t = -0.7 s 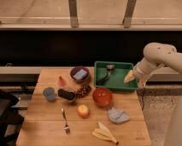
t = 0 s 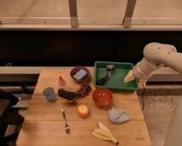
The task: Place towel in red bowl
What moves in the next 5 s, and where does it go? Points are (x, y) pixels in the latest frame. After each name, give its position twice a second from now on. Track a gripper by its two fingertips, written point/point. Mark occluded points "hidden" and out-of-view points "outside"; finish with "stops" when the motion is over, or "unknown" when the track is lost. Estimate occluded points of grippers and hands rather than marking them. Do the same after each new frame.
robot's right gripper: (126, 81)/(141, 85) (126, 81)/(141, 85) (126, 81)/(141, 85) (126, 81)/(141, 85) (124, 82)/(139, 86) (120, 93)/(136, 96) (119, 99)/(134, 102) (118, 108)/(134, 111) (118, 108)/(134, 111) (116, 112)/(132, 116) (115, 116)/(130, 120)

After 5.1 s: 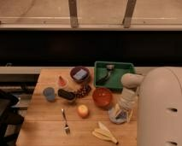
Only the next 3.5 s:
grey towel: (118, 116) (117, 117) (118, 113) (120, 104) (115, 96) (105, 94) (101, 95) (99, 96)
robot's right gripper: (114, 117)/(130, 120) (118, 120)/(124, 121) (120, 117)/(125, 118) (124, 105)/(130, 105) (118, 98)/(123, 99) (107, 96)/(112, 97) (99, 96)/(110, 97) (98, 97)/(110, 98)

